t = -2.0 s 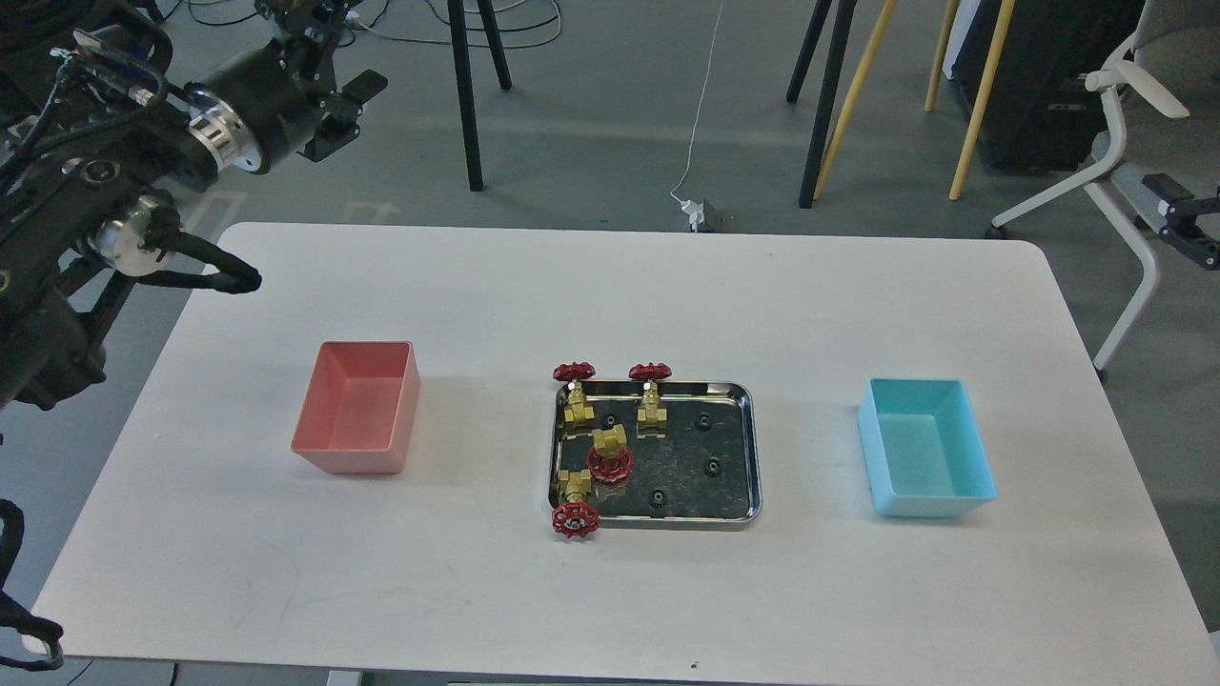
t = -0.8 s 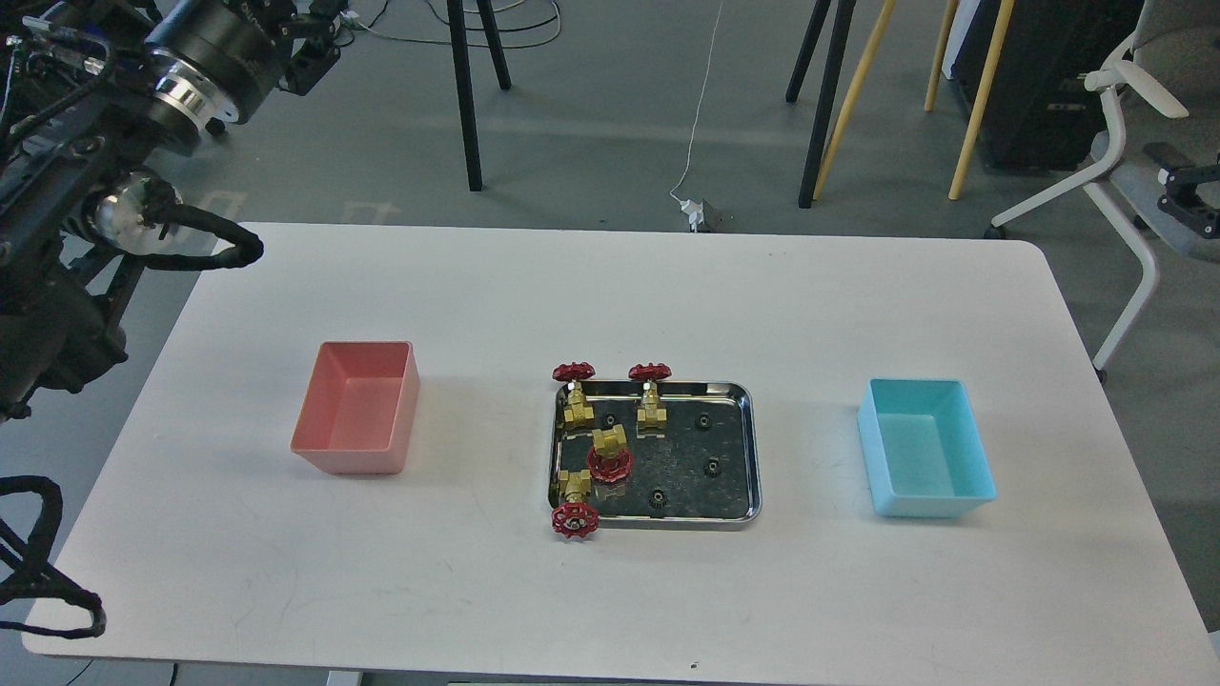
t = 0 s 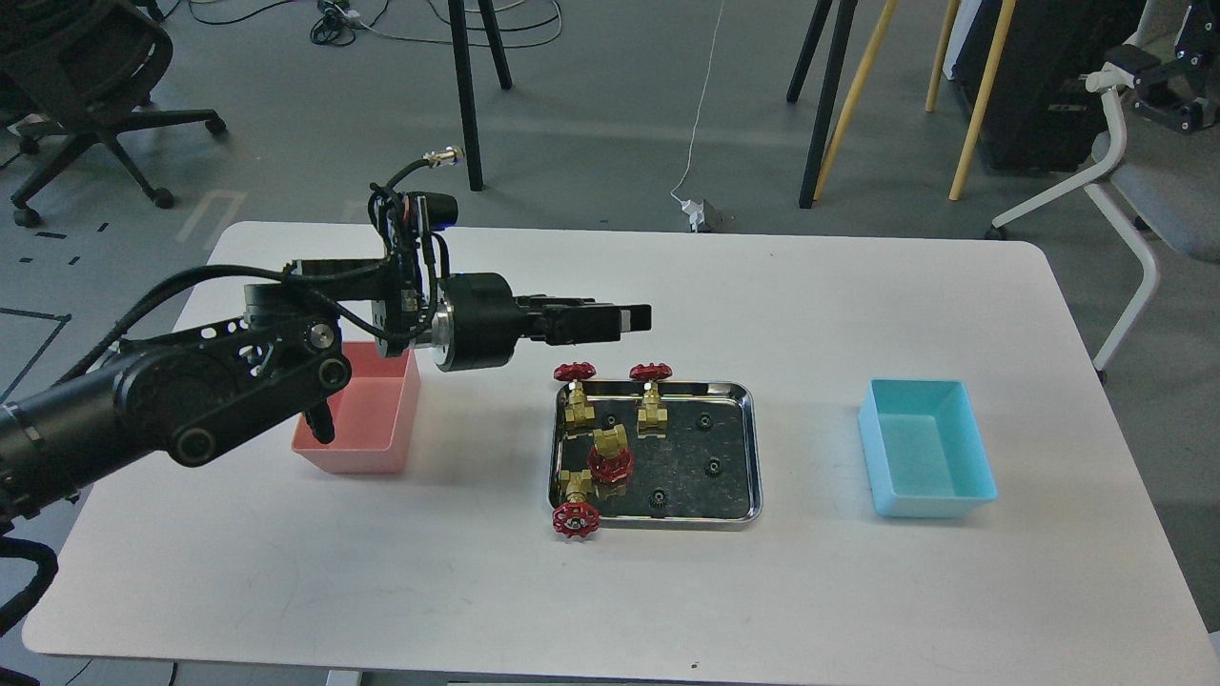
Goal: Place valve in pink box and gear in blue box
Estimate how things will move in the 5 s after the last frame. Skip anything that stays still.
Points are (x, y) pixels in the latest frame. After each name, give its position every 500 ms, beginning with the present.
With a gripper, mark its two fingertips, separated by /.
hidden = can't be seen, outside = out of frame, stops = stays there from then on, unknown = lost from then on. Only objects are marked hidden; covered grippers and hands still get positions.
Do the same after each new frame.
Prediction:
brass valve with red handwheel: (610, 455) (610, 455) (610, 455) (612, 454) (612, 454) (612, 452) (596, 419) (447, 375) (350, 366) (374, 385) (385, 406)
robot's left gripper: (639, 321)/(588, 317) (654, 434)/(614, 372) (650, 472)/(614, 413) (649, 455)/(614, 410) (628, 447)/(601, 412) (625, 442)/(616, 429) (611, 395)/(601, 386) (418, 325)/(407, 318) (336, 352)/(323, 346) (378, 369)/(345, 358) (348, 268)/(294, 269)
robot's right gripper: outside/(1117, 39) outside/(1136, 28) outside/(1140, 15) outside/(1147, 18) outside/(1155, 18) outside/(1164, 19) outside/(1144, 39) outside/(1166, 4) outside outside outside/(1119, 13)

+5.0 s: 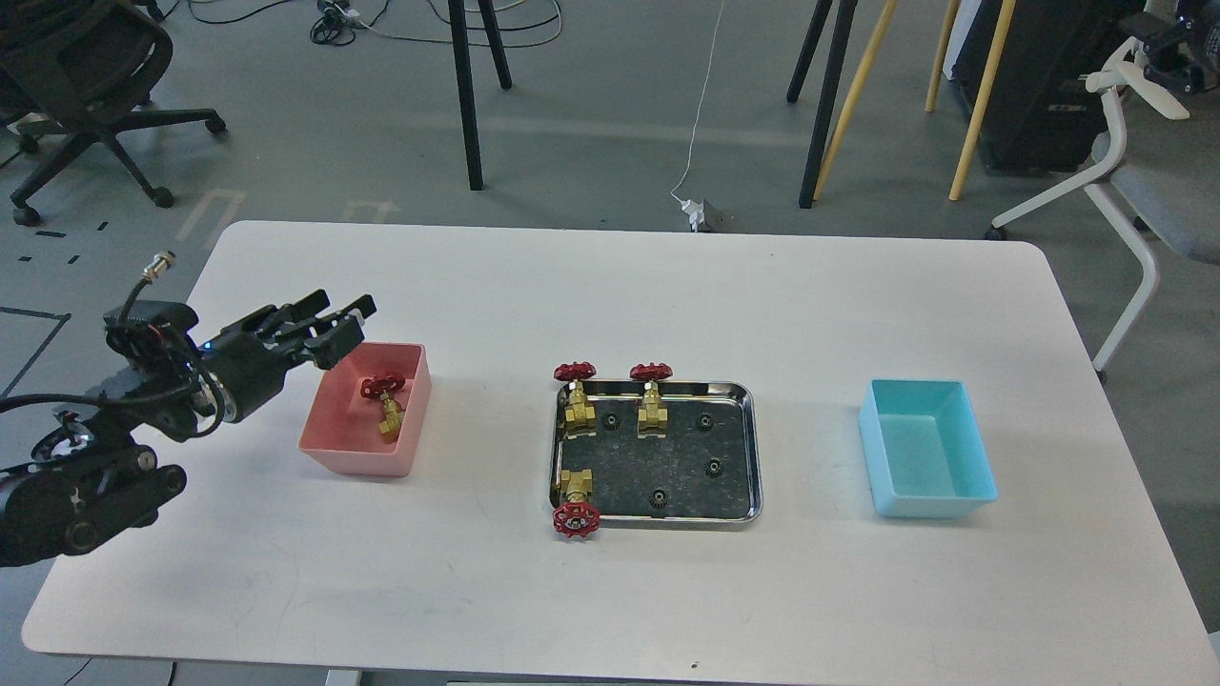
robot's left gripper: (354, 284)/(300, 283) outside outside outside outside outside outside outside outside stops
robot's right gripper: outside/(1123, 11) (878, 15)/(917, 79) (683, 317)/(742, 289) (688, 480)/(733, 432) (683, 485)/(727, 436) (692, 481)/(728, 440) (685, 486)/(711, 451) (690, 479)/(708, 454) (688, 478)/(705, 454) (690, 481)/(707, 456) (703, 483)/(714, 467)

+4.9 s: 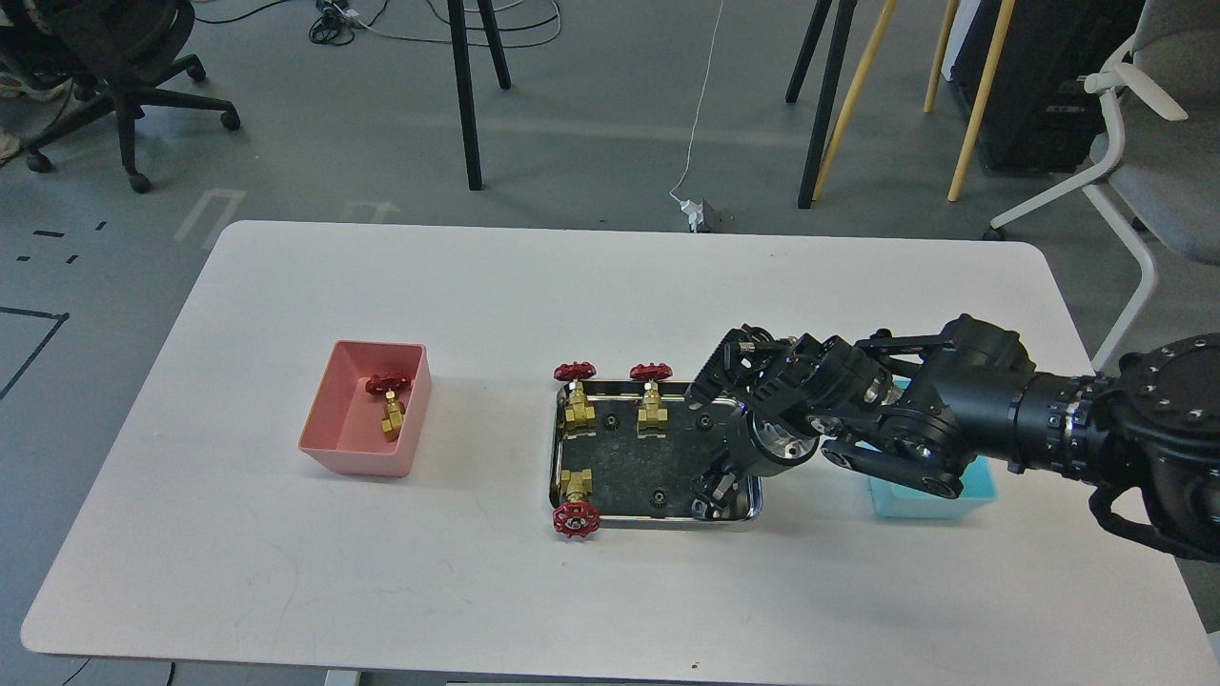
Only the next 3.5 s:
small black gear: hidden (713, 469) (774, 344) (849, 400) (920, 454) stops
robot's right gripper: (702, 484)/(714, 466) (706, 469)/(709, 465) (767, 335)/(771, 332) (923, 408)/(928, 405) (910, 421)/(965, 394) (831, 158)/(892, 152) outside/(1000, 0) outside/(977, 22)

